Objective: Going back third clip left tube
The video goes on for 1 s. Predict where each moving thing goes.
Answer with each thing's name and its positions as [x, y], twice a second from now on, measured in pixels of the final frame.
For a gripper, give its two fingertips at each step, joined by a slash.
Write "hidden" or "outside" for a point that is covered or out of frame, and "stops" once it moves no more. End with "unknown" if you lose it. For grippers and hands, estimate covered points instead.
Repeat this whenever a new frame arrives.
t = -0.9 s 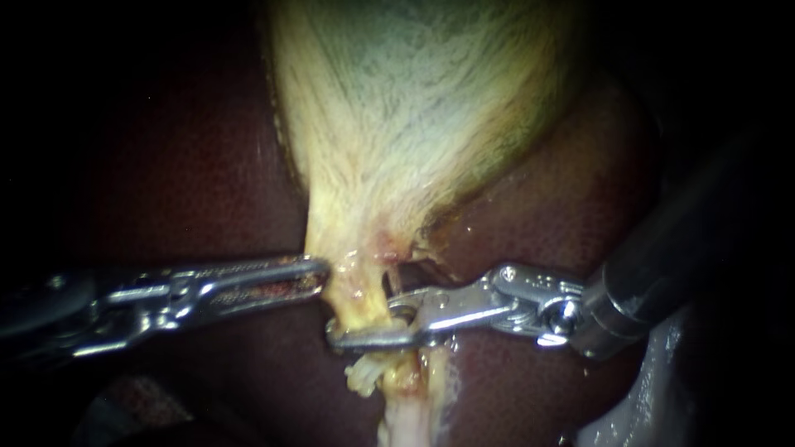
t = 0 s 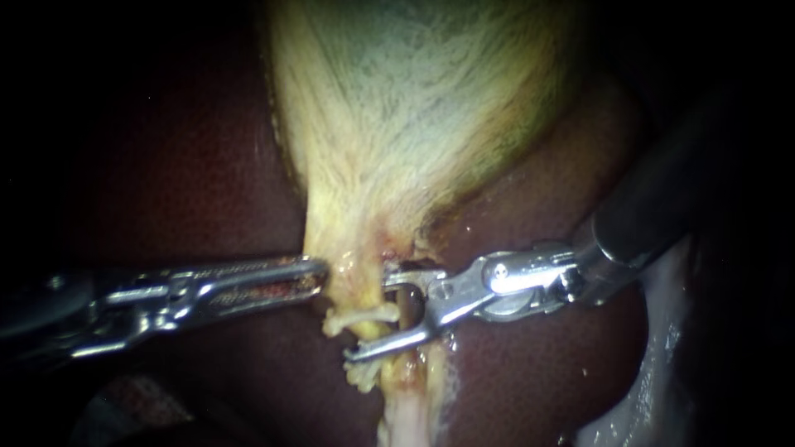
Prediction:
right gripper: [364, 279]/[345, 356] [404, 284]/[414, 353] [447, 241]/[456, 319]

